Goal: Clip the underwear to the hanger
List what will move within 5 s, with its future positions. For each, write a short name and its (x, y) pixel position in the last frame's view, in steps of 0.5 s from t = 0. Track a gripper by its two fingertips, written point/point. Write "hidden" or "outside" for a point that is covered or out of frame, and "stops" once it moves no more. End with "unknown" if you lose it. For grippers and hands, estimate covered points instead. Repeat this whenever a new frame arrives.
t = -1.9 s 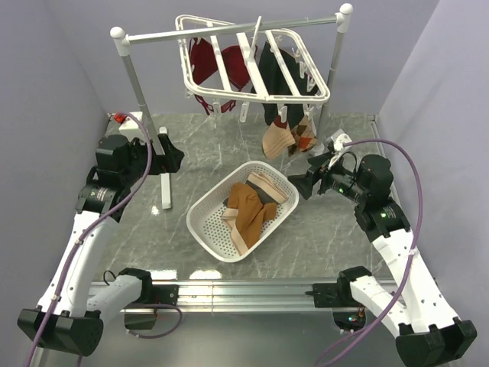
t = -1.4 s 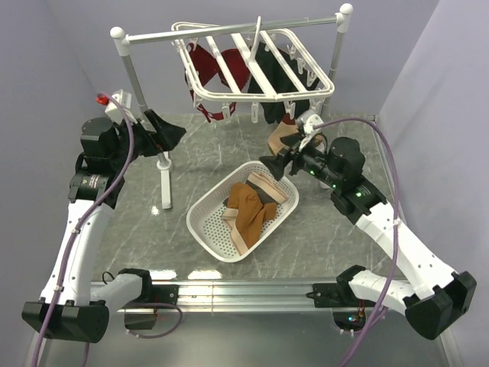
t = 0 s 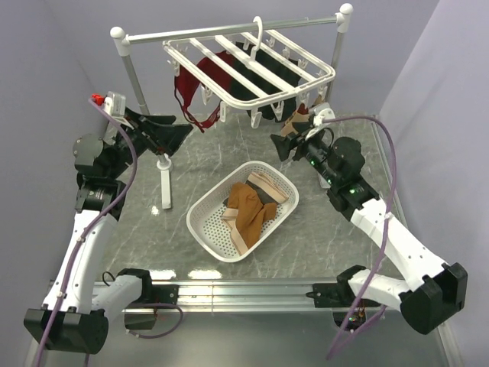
white hanger clip: (278, 110) (286, 109) (284, 109) (268, 115) (262, 115) (263, 115) (258, 117) (255, 117) stops
white hanger clip: (255, 118) (267, 117) (269, 117) (244, 119) (233, 117) (233, 114) (229, 117) (226, 117) stops
robot's left gripper: (174, 117)/(190, 124) (179, 116)/(195, 125) (189, 115)/(203, 129) (238, 127)/(244, 137) (248, 115)/(259, 118) (251, 113)/(258, 114) (244, 117)/(254, 118) (243, 112)/(249, 113) (249, 112)/(249, 112) (248, 112)/(249, 112) (241, 112)/(249, 111)
robot's right gripper: (271, 135)/(291, 124) (267, 121)/(287, 108) (275, 111)/(278, 109) (256, 124)/(259, 121) (252, 122)/(255, 119) (253, 121)/(256, 119) (247, 124)/(250, 121) (242, 124)/(245, 122) stops

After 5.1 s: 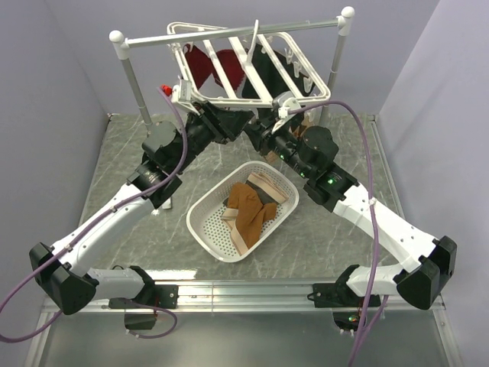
brown underwear with beige waistband: (248, 216) (248, 216) (248, 216) (248, 216) (248, 216) (248, 216) (248, 216) (248, 216) (251, 218) (255, 214) (253, 191)
white hanger clip: (225, 115) (226, 115) (226, 112) (222, 109) (222, 108) stops
robot's left gripper: (242, 112)/(251, 111) (245, 113)/(255, 113) (249, 109)/(250, 109) (245, 107)/(246, 107) (244, 106)/(244, 106) (244, 106)/(244, 106) stops
robot's right gripper: (242, 124)/(246, 122) (242, 125)/(245, 122) (242, 124)/(245, 122) (246, 150)/(259, 138) (254, 196)/(260, 185) (228, 197)/(229, 186) (234, 215)/(230, 202) (235, 209)/(235, 209) (242, 209)/(242, 209) (251, 197)/(251, 197) (256, 165)/(256, 165)

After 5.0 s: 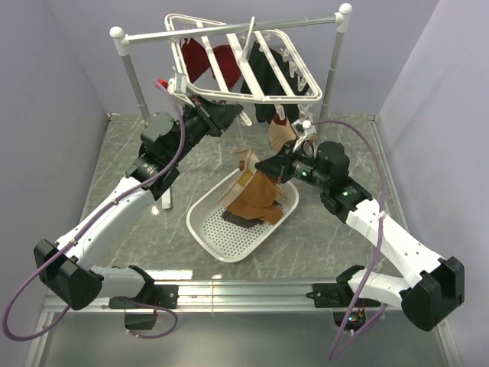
brown underwear with beige waistband: (253, 190) (253, 176) (250, 168) (249, 165) (247, 163) (246, 160) (246, 159) (250, 158) (252, 158) stops
robot's left gripper: (240, 106)/(240, 106) (239, 106)/(239, 106) (240, 106)/(240, 106) (240, 107)/(241, 106) (241, 106)/(241, 106) (239, 108)/(245, 105) (230, 120)/(243, 115) (199, 130)/(216, 135) (204, 118)/(215, 124) (210, 101)/(219, 107) (214, 102)/(221, 106)
robot's right gripper: (256, 164)/(256, 164) (261, 150)/(261, 150) (258, 138)/(258, 138) (255, 134)/(255, 134) (250, 130)/(250, 130) (250, 128)/(250, 128) (252, 125)/(252, 125) (255, 128)/(255, 128) (258, 129)/(258, 129) stops

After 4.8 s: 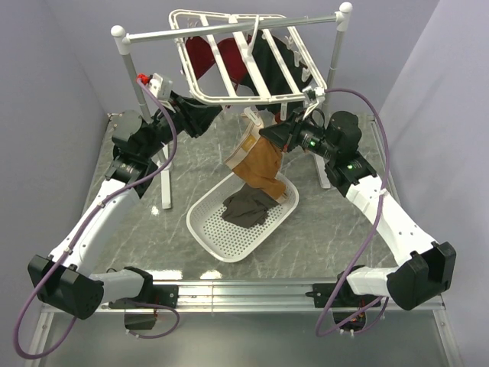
brown underwear with beige waistband: (257, 158) (254, 158) (255, 158) (257, 157) (250, 151) (257, 153) stops
white hanger clip: (225, 111) (223, 113) (220, 114) (225, 116) (229, 119) stops
robot's left gripper: (213, 101)/(220, 106) (214, 102)/(222, 108) (211, 109)/(219, 113) (209, 109)/(216, 113) (213, 110)/(220, 113) (219, 110)/(225, 113) (222, 109)/(227, 112) (222, 109)/(228, 112) stops
robot's right gripper: (261, 130)/(261, 130) (260, 130)/(260, 130) (261, 131)/(261, 131) (264, 131)/(264, 131) (262, 131)/(266, 128) (263, 138)/(266, 136) (237, 138)/(242, 132) (225, 135)/(231, 128) (225, 129)/(225, 128) (222, 132)/(228, 125) (224, 126)/(227, 122)

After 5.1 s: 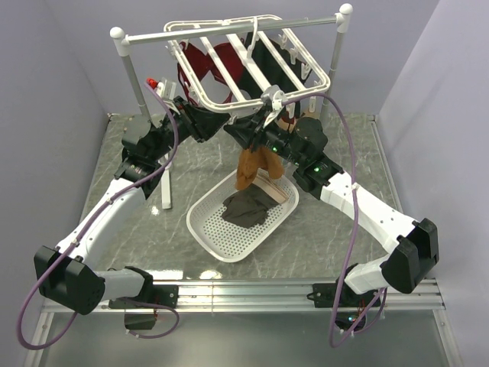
white clip hanger with garments: (248, 61) (247, 62) (246, 61) (247, 61) (253, 59) (259, 58) stops
robot's left gripper: (225, 112)/(229, 114) (218, 112)/(226, 116) (227, 116)/(238, 120) (229, 116)/(241, 118) (236, 112)/(237, 112) stops
robot's right gripper: (224, 125)/(227, 122) (227, 118)/(230, 115) (228, 126)/(231, 123) (229, 128)/(233, 125) (231, 128)/(234, 124) (243, 144)/(251, 132) (252, 166)/(256, 155) (270, 156)/(274, 149) (278, 150)/(286, 142) (254, 170)/(267, 166) (250, 157)/(256, 157)

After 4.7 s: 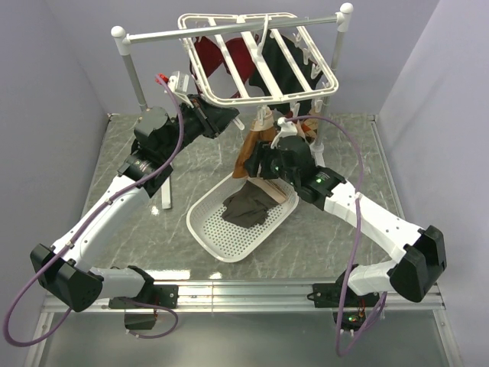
brown underwear with beige waistband: (257, 146) (258, 147) (252, 145) (257, 141) (265, 140) (261, 141) (258, 141) (257, 140) (256, 140) (254, 140) (250, 141)
white hanger clip: (261, 115) (263, 114) (263, 113) (264, 113) (267, 113) stops
robot's right gripper: (244, 164)/(260, 163) (272, 151)/(276, 151) (244, 158)/(265, 162) (267, 141)/(267, 141) (263, 145)/(263, 145) (259, 145)/(259, 145) (257, 140)/(257, 140) (256, 137)/(256, 137) (253, 133)/(253, 133) (251, 132)/(251, 132) (245, 137)/(245, 137)

